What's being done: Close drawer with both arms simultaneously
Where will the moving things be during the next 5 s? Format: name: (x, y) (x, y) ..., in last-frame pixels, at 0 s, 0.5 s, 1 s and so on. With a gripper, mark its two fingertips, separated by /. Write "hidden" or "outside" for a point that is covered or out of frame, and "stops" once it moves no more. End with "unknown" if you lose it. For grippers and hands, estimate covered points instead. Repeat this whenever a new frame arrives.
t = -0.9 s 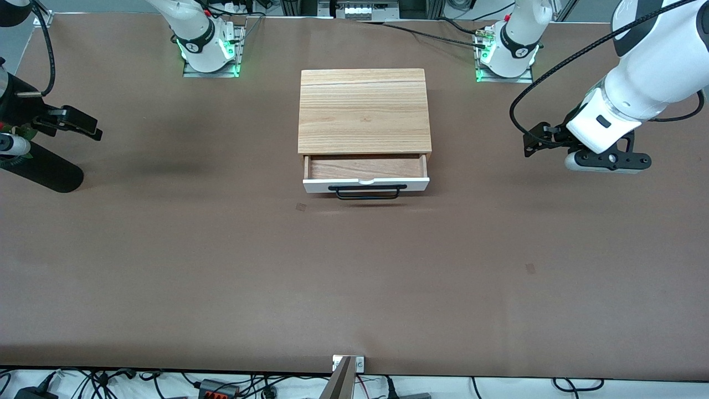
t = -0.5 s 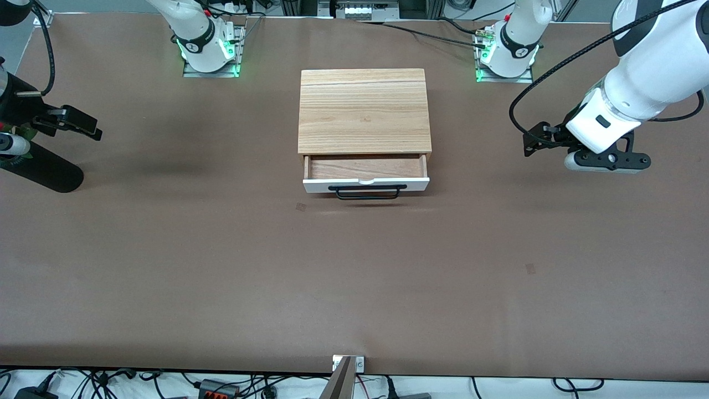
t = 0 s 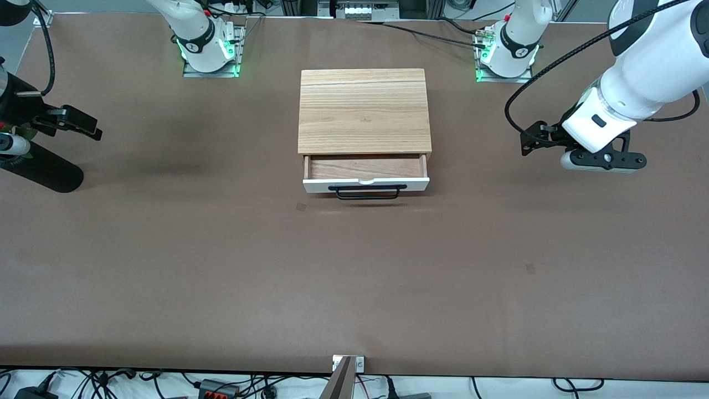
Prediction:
white-fronted drawer with black handle: (366, 152) (366, 152) (366, 152) (366, 152) (366, 152) (366, 152) (366, 152) (366, 150) (366, 142) (366, 132) (366, 126)
robot's left gripper: (524, 152)/(565, 155) (523, 154)/(563, 156) (523, 155)/(563, 157) (495, 173)/(534, 177) (450, 197)/(485, 200) (436, 206)/(470, 209) (422, 192)/(455, 197) (421, 185)/(453, 191) (420, 176)/(452, 182) (420, 169)/(451, 175) (418, 164)/(449, 170)
robot's right gripper: (57, 132)/(98, 136) (57, 132)/(98, 136) (78, 138)/(119, 140) (147, 164)/(183, 161) (212, 192)/(243, 188) (270, 213)/(300, 207) (292, 209)/(322, 202) (298, 202)/(326, 195) (298, 198)/(327, 191) (300, 186)/(328, 178) (298, 179)/(326, 171)

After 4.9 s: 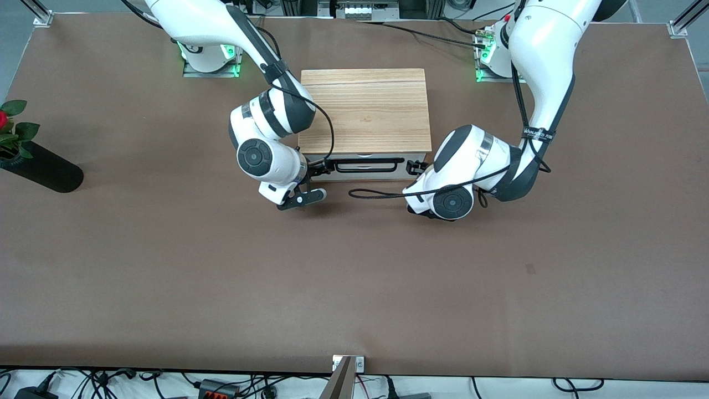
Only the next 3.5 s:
robot's left gripper: (418, 164)/(449, 170) (417, 168)/(448, 175) (435, 193)/(469, 198) (492, 203)/(529, 209) (527, 181)/(570, 184) (526, 173)/(569, 172) (522, 150)/(563, 148) (521, 152)/(561, 150)
robot's right gripper: (299, 179)/(326, 171) (297, 178)/(325, 170) (276, 185)/(306, 177) (170, 190)/(210, 186) (89, 170)/(133, 170) (71, 155)/(113, 152) (64, 145)/(106, 146) (56, 140)/(100, 142)

